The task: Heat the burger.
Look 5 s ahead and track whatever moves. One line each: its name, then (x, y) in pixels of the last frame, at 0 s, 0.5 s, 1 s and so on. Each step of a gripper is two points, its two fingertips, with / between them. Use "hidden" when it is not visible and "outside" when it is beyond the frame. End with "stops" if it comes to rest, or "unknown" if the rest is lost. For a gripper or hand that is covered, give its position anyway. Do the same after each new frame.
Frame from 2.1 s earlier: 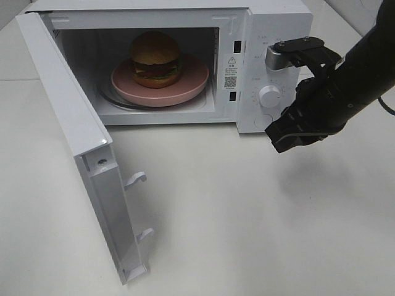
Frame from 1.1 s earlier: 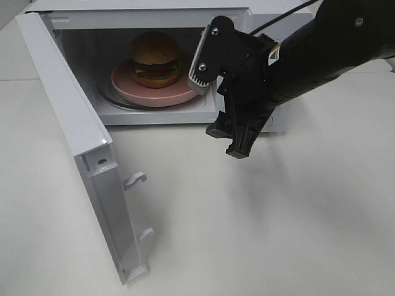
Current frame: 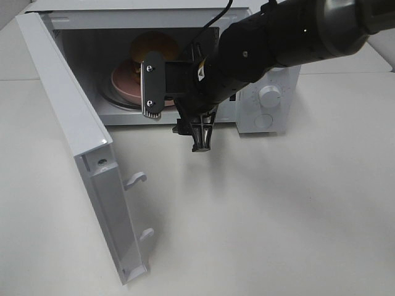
pink plate: (160, 80) (160, 80) (160, 80) (160, 80) (157, 82) (156, 83) (155, 84) (161, 86) (162, 88) (152, 90) (159, 100)
burger: (156, 60) (156, 60) (156, 60) (156, 60) (154, 62) (153, 62) (151, 63) (158, 64) (155, 66) (144, 69) (148, 82)
right gripper: (177, 96)/(174, 129) (171, 93)/(170, 127) (169, 93)/(167, 127) (167, 94)/(165, 128) (166, 99)/(163, 130) (165, 101)/(163, 130) (164, 105)/(164, 117) (172, 109)/(173, 118) (179, 111)/(180, 119) (176, 113)/(179, 121) (190, 123)/(194, 131)

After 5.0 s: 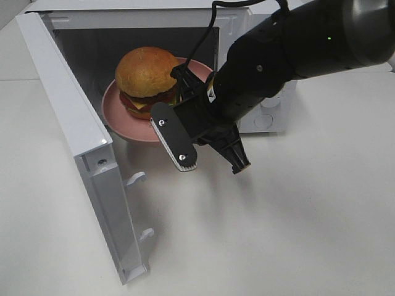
pink plate: (159, 101) (184, 126) (224, 159) (266, 194) (321, 187) (355, 190) (367, 185) (361, 186) stops
burger: (149, 83) (171, 109) (209, 140) (252, 170) (319, 163) (361, 167) (378, 162) (370, 162) stops
right gripper: (191, 123)/(195, 131) (222, 151)/(226, 159) (268, 187)/(272, 195) (310, 224)/(314, 233) (340, 220)/(341, 229) (346, 223)/(344, 232) (341, 202)/(337, 213) (332, 180)/(329, 204) (338, 146)/(330, 180) outside outside

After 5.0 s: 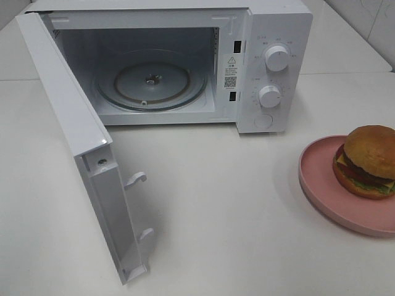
white microwave door: (81, 141) (81, 141) (81, 141) (81, 141) (81, 141) (83, 140) (94, 134) (138, 98) (140, 76) stops
left gripper: outside outside outside outside outside outside (49, 89)/(47, 98) (90, 81)/(88, 90) (141, 69)/(139, 77) (191, 74)/(189, 81) (186, 58)/(184, 65)

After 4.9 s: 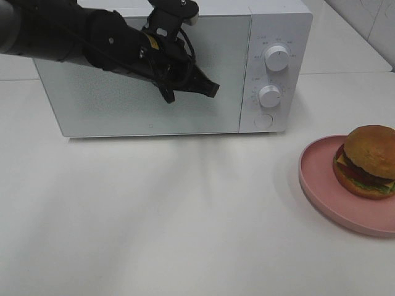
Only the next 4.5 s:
left gripper: (193, 60)/(191, 67) (157, 49)/(156, 56) outside outside outside outside outside outside outside outside

